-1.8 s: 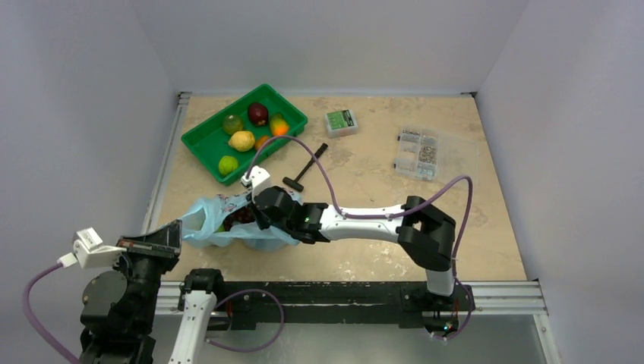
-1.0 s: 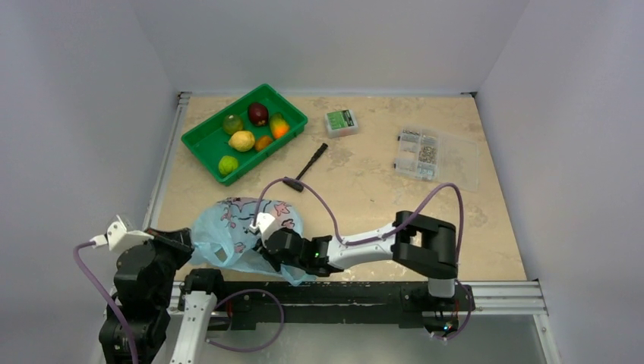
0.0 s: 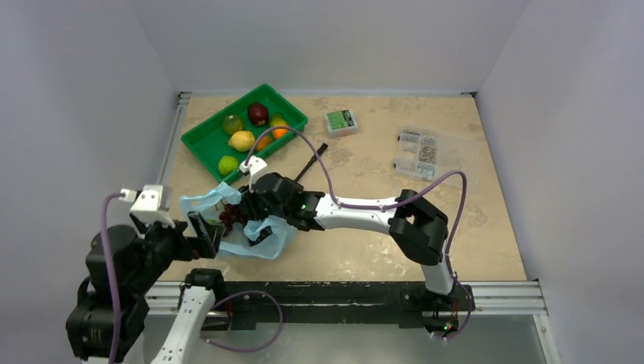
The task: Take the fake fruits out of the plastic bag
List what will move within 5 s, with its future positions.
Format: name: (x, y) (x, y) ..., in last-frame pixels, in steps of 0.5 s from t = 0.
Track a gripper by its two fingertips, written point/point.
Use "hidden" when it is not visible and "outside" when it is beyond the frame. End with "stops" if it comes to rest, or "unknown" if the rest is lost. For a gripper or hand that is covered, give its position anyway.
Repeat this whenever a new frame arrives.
light blue plastic bag: (238, 222) (244, 222) (249, 221) (252, 220) (248, 219) (246, 218) (246, 218) (249, 220) (253, 224) stops
peach: hidden hidden hidden (276, 207) hidden hidden hidden hidden (265, 214) (256, 214) (258, 148)
bunch of dark red grapes: (233, 215) (240, 213) (246, 211) (250, 209) (246, 210) (242, 209) (241, 209) (243, 212) (242, 218) (240, 221) (245, 220)
robot's left gripper: (187, 222)/(224, 224) (200, 183)/(217, 186) (196, 192)/(198, 192) (201, 197)/(202, 197) (196, 198)/(197, 198) (193, 199)/(195, 199) (194, 199)/(195, 199) (196, 199)/(197, 198) (195, 213)/(196, 213) (195, 221)/(196, 220) (196, 225)/(197, 225)
robot's right gripper: (242, 208)/(250, 202) (244, 214)/(252, 206) (297, 205)/(303, 200) (269, 205)/(280, 195) (260, 216)/(262, 213) (262, 203)/(269, 196) (266, 209)/(281, 193) (269, 210)/(282, 197) (259, 210)/(274, 197) (239, 222)/(252, 210) (249, 142)/(264, 134)

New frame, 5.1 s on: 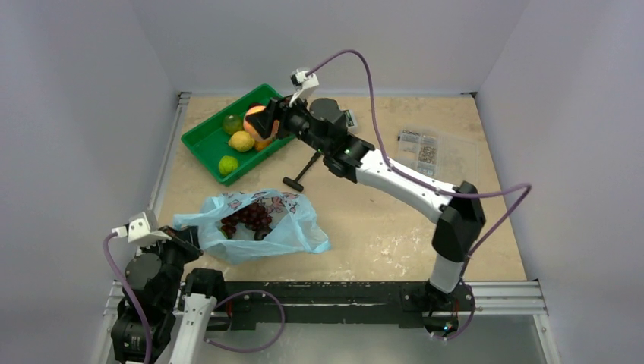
bunch of dark red grapes: (248, 219) (248, 219) (248, 219) (248, 219) (248, 220) (243, 222) hidden hidden hidden (221, 227) (234, 226)
robot's right gripper: (250, 117)/(267, 111) (245, 113)/(261, 110) (244, 120)/(260, 117) (236, 108)/(263, 102) (253, 163)/(272, 149) (245, 238)/(252, 231) (254, 258)/(258, 253) (247, 235)/(258, 227) (236, 229)/(258, 209) (227, 219)/(241, 205) (237, 213)/(238, 212)

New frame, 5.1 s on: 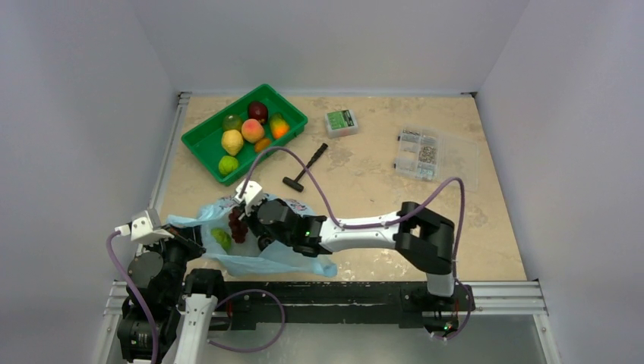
light blue plastic bag: (257, 237) (261, 240) (265, 244) (269, 253) (271, 255) (272, 251) (273, 241) (276, 231) stops
bunch of dark red grapes: (238, 225) (241, 236) (244, 247) (252, 259) (256, 247) (263, 223) (256, 172) (248, 121) (233, 120) (228, 137) (229, 150)
light green oblong fruit: (221, 238) hidden hidden (234, 254) hidden (238, 247) hidden hidden hidden hidden hidden
small dark round fruit: (266, 241) hidden hidden hidden (288, 249) (288, 248) (287, 241) (286, 235) stops
robot's left gripper: (197, 221)/(198, 221) (197, 221)/(198, 221) (209, 198)/(210, 198) (208, 197)/(209, 197) (212, 211)/(240, 209) (231, 233)/(242, 231) (233, 226)/(235, 226) (241, 216)/(242, 215) stops
robot's right gripper: (240, 214)/(241, 212) (245, 237)/(246, 235) (243, 247)/(244, 246) (248, 260)/(249, 258) (246, 226)/(247, 224) (255, 206)/(256, 204) (259, 173)/(261, 172) (247, 105)/(249, 104) (221, 99)/(222, 98) (215, 126)/(228, 122) (220, 119)/(249, 105)

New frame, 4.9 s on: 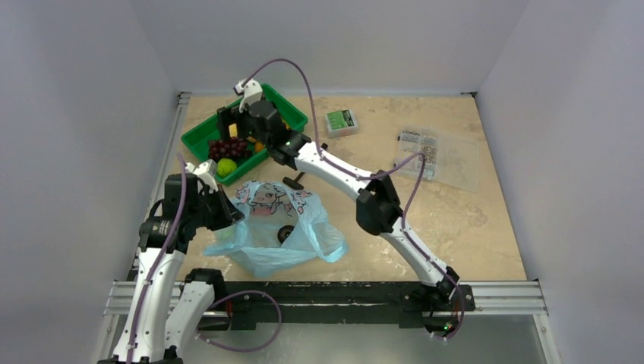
light blue plastic bag: (277, 228) (277, 228) (280, 230) (292, 219) (305, 207) (313, 202) (320, 205) (330, 210) (324, 213) (316, 215) (317, 214)
robot's left gripper: (242, 215)/(243, 215) (246, 215)/(247, 215) (251, 216)/(252, 216) (286, 174)/(287, 174) (278, 180)/(286, 181) (231, 192)/(259, 195) (279, 244)/(294, 247) (308, 237)/(323, 240) (313, 240)/(321, 242) (303, 232)/(313, 232) (310, 221)/(328, 220)
robot's right gripper: (216, 125)/(243, 113) (268, 159)/(294, 133) (281, 192)/(303, 169) (336, 155)/(337, 154) (337, 176)/(339, 176) (315, 197)/(317, 197) (325, 202)/(343, 196) (357, 222)/(375, 216) (339, 214)/(340, 213) (331, 219)/(332, 218) (336, 231)/(338, 230)

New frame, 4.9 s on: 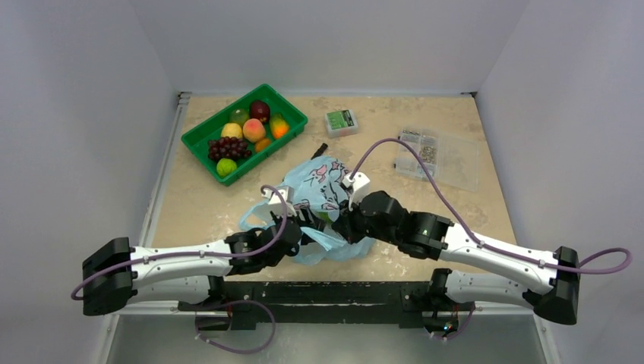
light blue plastic bag: (314, 213) (328, 216) (333, 216) (324, 211) (326, 209) (326, 215) (326, 221) (324, 218) (326, 214) (333, 216) (342, 221)
robot's left gripper: (306, 222)/(324, 221) (314, 220)/(331, 220) (315, 231)/(332, 231) (312, 229)/(329, 230) (314, 224)/(328, 223) (316, 216)/(328, 217) (317, 229)/(331, 230) (312, 222)/(329, 223) (311, 217)/(326, 218) (325, 216)/(343, 218) (340, 223)/(358, 227)
robot's right gripper: (333, 226)/(334, 225) (347, 240)/(355, 237) (356, 241)/(388, 242) (343, 239)/(344, 239) (336, 242)/(337, 241) (338, 239)/(358, 235) (337, 218)/(367, 208) (335, 211)/(336, 210) (325, 213)/(326, 211) (337, 215)/(338, 214) (355, 223)/(356, 222)

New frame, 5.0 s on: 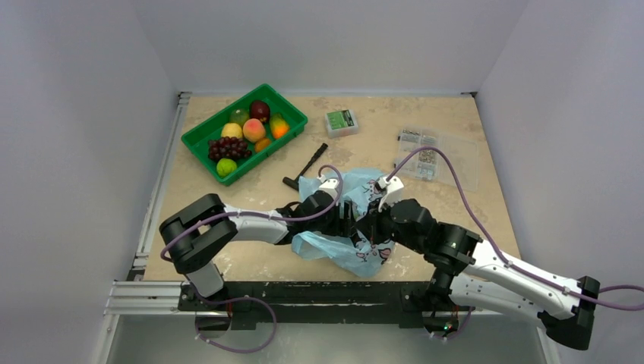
light blue plastic bag: (343, 221) (337, 227) (331, 233) (326, 236) (323, 236) (322, 236) (321, 233) (323, 229) (319, 226) (316, 229) (313, 232)
light green oblong fruit: hidden hidden (329, 228) hidden hidden hidden hidden hidden hidden hidden (301, 219)
robot's left gripper: (340, 225)/(358, 228) (318, 233)/(323, 234) (303, 225)/(309, 226) (302, 234)/(314, 238) (238, 223)/(251, 231) (239, 233)/(254, 241) (243, 236)/(257, 243) (283, 246)/(294, 254) (322, 245)/(329, 256) (321, 231)/(328, 235) (284, 235)/(292, 236)
robot's right gripper: (355, 224)/(356, 223) (353, 231)/(355, 231) (337, 243)/(338, 242) (331, 235)/(356, 216) (303, 236)/(319, 205) (314, 205)/(319, 197) (304, 189)/(305, 187) (292, 184)/(293, 183) (285, 180)/(286, 179) (286, 184)/(287, 183) (300, 221)/(326, 203)

